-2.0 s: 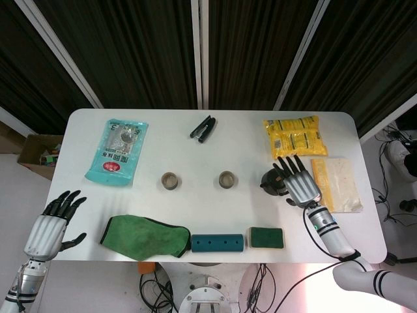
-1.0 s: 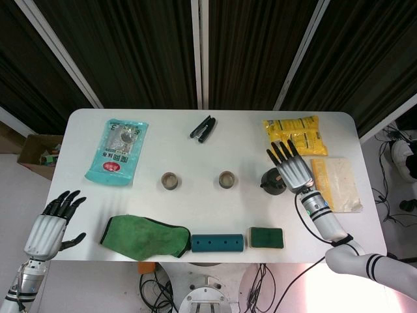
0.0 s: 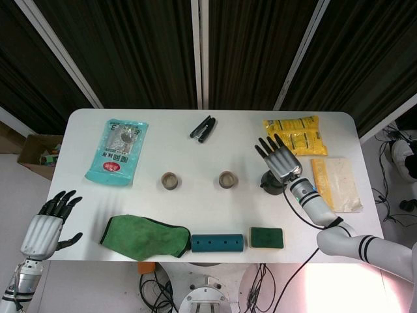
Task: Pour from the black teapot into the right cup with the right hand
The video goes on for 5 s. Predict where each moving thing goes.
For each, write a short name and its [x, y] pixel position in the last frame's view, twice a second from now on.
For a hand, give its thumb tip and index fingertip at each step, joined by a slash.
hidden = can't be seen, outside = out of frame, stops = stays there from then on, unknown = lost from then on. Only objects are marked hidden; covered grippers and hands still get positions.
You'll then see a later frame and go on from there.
right hand: [270, 175]/[255, 145] [274, 177]/[257, 151] [276, 179]/[261, 154] [276, 179]/[261, 154] [276, 179]/[263, 160] [276, 179]/[266, 166] [277, 183]/[269, 170] [281, 192]/[270, 173] [281, 194]/[270, 174] stops

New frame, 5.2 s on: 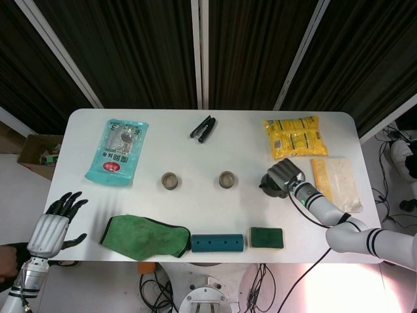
black teapot: [272, 184] [272, 184] [273, 185] [274, 188] [277, 192] [279, 194] [282, 191] [287, 189] [291, 187] stops
right hand: [281, 196]/[270, 176] [282, 199]/[271, 179] [281, 201]/[271, 180] [282, 202]/[273, 181] [282, 200]/[275, 182] [283, 197]/[277, 181] [287, 195]/[280, 179] [289, 194]/[281, 177] [291, 192]/[282, 175] [288, 193]/[281, 176] [286, 192]/[280, 176]

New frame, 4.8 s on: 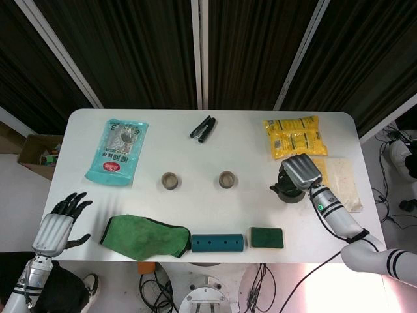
black teapot: [290, 188] [288, 185] [279, 174] [264, 164] [253, 165] [250, 165] [248, 166] [246, 165] stops
right hand: [287, 192]/[281, 176] [285, 191]/[280, 175] [275, 180]/[270, 165] [259, 170]/[254, 156] [248, 171]/[242, 159] [245, 172]/[238, 161] [242, 174]/[235, 164] [240, 175]/[233, 166] stops

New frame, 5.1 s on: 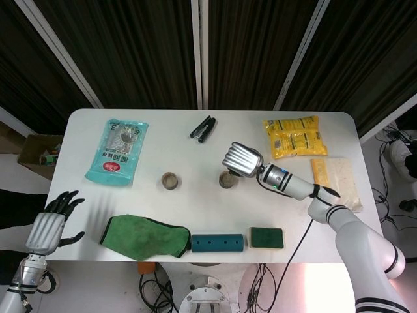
black teapot: [246, 162] [246, 162] [246, 162] [246, 163] [244, 165] [258, 170] [277, 179] [282, 186] [279, 188] stops
right hand: [237, 175]/[229, 167] [237, 175]/[229, 167] [237, 175]/[230, 166] [237, 174]/[230, 166] [239, 172]/[232, 162] [258, 175]/[252, 160] [280, 182]/[275, 166] [286, 187]/[281, 171] [284, 189]/[279, 173] [282, 191]/[276, 173] [282, 193]/[273, 172]

